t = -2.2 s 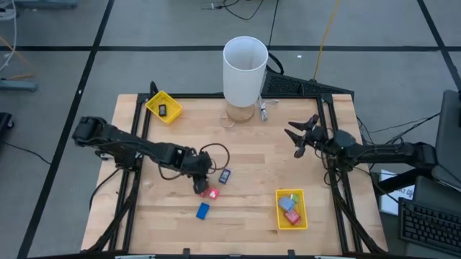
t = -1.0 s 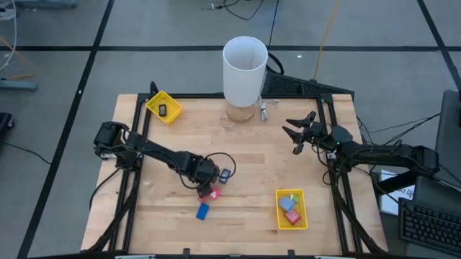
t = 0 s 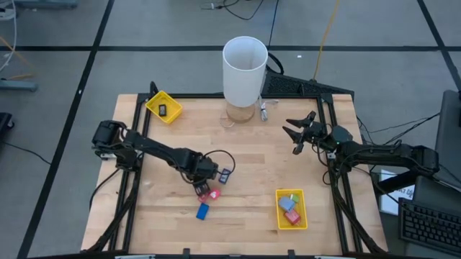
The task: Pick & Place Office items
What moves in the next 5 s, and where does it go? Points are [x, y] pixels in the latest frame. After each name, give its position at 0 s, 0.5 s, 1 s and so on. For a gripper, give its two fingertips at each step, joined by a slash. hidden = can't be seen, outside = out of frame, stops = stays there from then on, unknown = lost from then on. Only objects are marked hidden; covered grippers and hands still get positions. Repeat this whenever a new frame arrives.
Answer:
small purple bottle with white cap: hidden [230, 170] [236, 168] [235, 171] [235, 170] [235, 173] [235, 174] [237, 173] [243, 169] stops
robot's left gripper: [198, 176]/[200, 181] [230, 166]/[231, 172] [237, 169]/[238, 174] [234, 172]/[235, 177] [234, 171]/[234, 176] [235, 171]/[235, 176] [235, 169]/[235, 177] [234, 167]/[234, 175] [231, 164]/[233, 171] [229, 160]/[233, 170] [230, 160]/[233, 170]
robot's right gripper: [283, 128]/[286, 122] [279, 136]/[280, 130] [262, 153]/[262, 146] [242, 171]/[241, 157] [233, 176]/[231, 164] [233, 176]/[232, 168] [233, 175]/[232, 170] [233, 173]/[233, 173] [233, 169]/[232, 164] [243, 177]/[241, 163] [240, 173]/[239, 162]

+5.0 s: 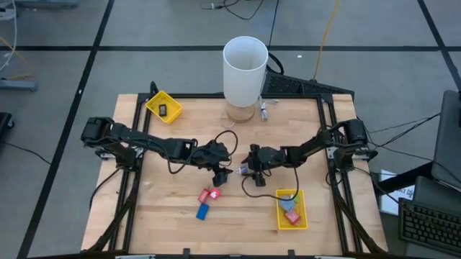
small purple bottle with white cap: [243, 170] [243, 170] [261, 163] [279, 162] [290, 167] [297, 179] [303, 195] [308, 210] [303, 218] [292, 220] [288, 219]
robot's left gripper: [230, 160]/[233, 170] [229, 159]/[232, 171] [218, 151]/[219, 163] [191, 141]/[193, 153] [183, 139]/[185, 151] [180, 136]/[183, 147] stops
robot's right gripper: [240, 173]/[239, 162] [241, 172]/[240, 166] [259, 164]/[257, 158] [281, 164]/[279, 158] [292, 164]/[290, 158] [299, 180]/[295, 175] [297, 193]/[293, 188] [307, 214]/[302, 208] [302, 216]/[297, 210] [291, 225]/[287, 219] [289, 223]/[287, 217]

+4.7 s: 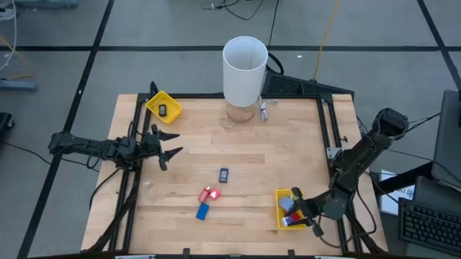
robot's right gripper: [289, 226]/[286, 219] [290, 222]/[287, 216] [290, 223]/[288, 216] [291, 222]/[288, 214] [291, 223]/[288, 215] [291, 224]/[287, 216] [293, 224]/[289, 215] [299, 220]/[294, 212] [294, 208]/[290, 199] [292, 166]/[291, 157] [297, 152]/[297, 143]

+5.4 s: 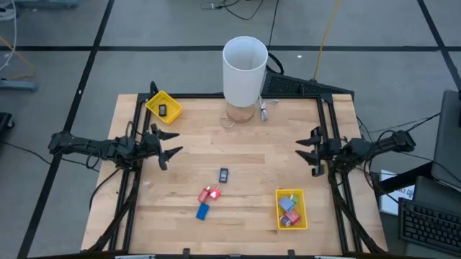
dark blue rectangular stamp: [224, 176] [224, 176] [224, 176] [224, 176] hidden hidden hidden hidden hidden hidden [234, 193]
robot's left gripper: [180, 135]/[183, 147] [179, 131]/[181, 144] [192, 152]/[191, 162] [208, 170]/[208, 182] [217, 169]/[224, 179] [218, 171]/[228, 178] [212, 172]/[221, 179] [214, 174]/[219, 179] [219, 173]/[223, 178] [222, 169]/[226, 176] [235, 196]/[235, 205]
robot's right gripper: [295, 152]/[295, 144] [291, 152]/[290, 144] [289, 154]/[288, 146] [289, 152]/[289, 144] [290, 140]/[292, 132] stops

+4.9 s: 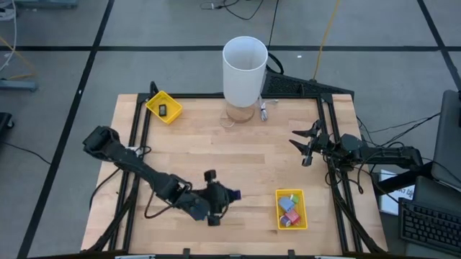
dark blue rectangular stamp: [236, 195] [230, 187] [202, 160] [188, 140] [178, 124] [165, 108] [156, 104] [158, 105] hidden hidden hidden
robot's left gripper: [233, 190]/[234, 200] [233, 190]/[233, 198] [202, 157]/[202, 165] [184, 139]/[187, 145] [178, 123]/[182, 128] [165, 109]/[171, 111] [157, 107]/[163, 106] [159, 108]/[163, 107] [160, 102]/[166, 101] [164, 107]/[171, 106] [164, 108]/[171, 107]

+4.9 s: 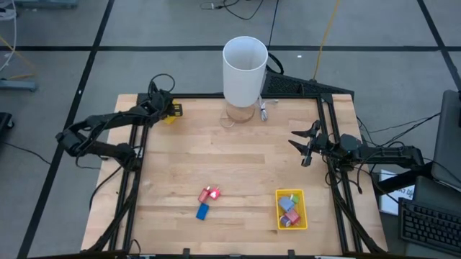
robot's left gripper: [164, 108]/[171, 107] [164, 108]/[172, 107] [163, 109]/[174, 108] [173, 101]/[182, 102] [190, 123]/[193, 130] [201, 164]/[199, 176] [206, 196]/[204, 208] [200, 199]/[203, 208] [200, 193]/[207, 201] [197, 193]/[205, 200] [196, 190]/[203, 198]

